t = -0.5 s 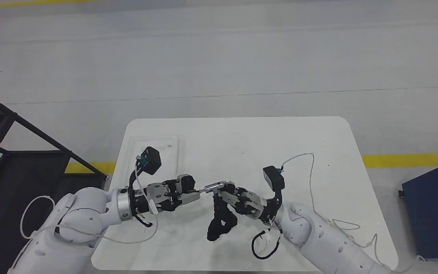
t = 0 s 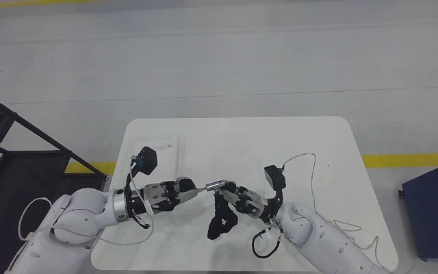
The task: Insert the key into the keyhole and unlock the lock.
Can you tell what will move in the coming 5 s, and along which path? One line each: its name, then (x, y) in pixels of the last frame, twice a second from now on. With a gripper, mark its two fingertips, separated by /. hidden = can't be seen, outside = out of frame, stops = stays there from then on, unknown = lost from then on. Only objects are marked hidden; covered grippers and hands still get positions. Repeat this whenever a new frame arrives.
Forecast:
black fabric-covered chain lock: (222, 212) (220, 213) (218, 214) (215, 214) (213, 211) (214, 208) (217, 206) (220, 203) (219, 198) (216, 193) (216, 192)
small silver key: (201, 189) (199, 189) (197, 190) (196, 189) (197, 186) (200, 184) (203, 184) (205, 185) (205, 180) (204, 175) (203, 173)
robot's left gripper: (195, 186)/(198, 195) (197, 187)/(200, 199) (199, 194)/(199, 194) (198, 192)/(198, 192) (201, 186)/(201, 187) (195, 175)/(195, 175) (197, 152)/(197, 152) (207, 167)/(207, 167) (194, 184)/(193, 209) (192, 185)/(203, 216) (200, 182)/(213, 212)
robot's right gripper: (218, 192)/(218, 191) (218, 192)/(218, 191) (214, 196)/(213, 195) (214, 195)/(213, 194) (214, 194)/(214, 194) (214, 194)/(214, 194) (214, 194)/(214, 193) (221, 186)/(221, 185) (233, 167)/(232, 167) (225, 167)/(225, 167) (220, 174)/(220, 173)

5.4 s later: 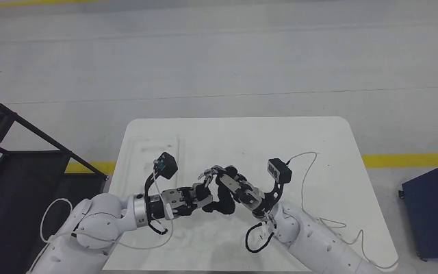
black fabric-covered chain lock: (217, 194) (217, 198) (218, 199) (225, 199) (234, 201) (237, 197) (235, 196) (233, 195) (233, 192) (234, 192) (237, 192)
small silver key: (203, 175) (203, 179) (213, 179) (230, 179) (242, 178) (243, 177) (242, 178) (236, 178) (228, 157) (229, 156) (233, 156)
robot's left gripper: (211, 193)/(214, 198) (211, 199)/(211, 200) (209, 197)/(209, 198) (205, 205)/(205, 205) (209, 219)/(210, 220) (212, 183)/(231, 196) (194, 161)/(212, 177) (192, 165)/(206, 179) stops
robot's right gripper: (220, 175)/(220, 175) (221, 177)/(221, 177) (221, 182)/(221, 182) (246, 172)/(246, 171) (255, 176)/(256, 175) (254, 176)/(254, 175) (255, 176)/(255, 175) (239, 173)/(240, 173) (237, 166)/(237, 166) (245, 170)/(245, 170) (253, 179)/(275, 157)

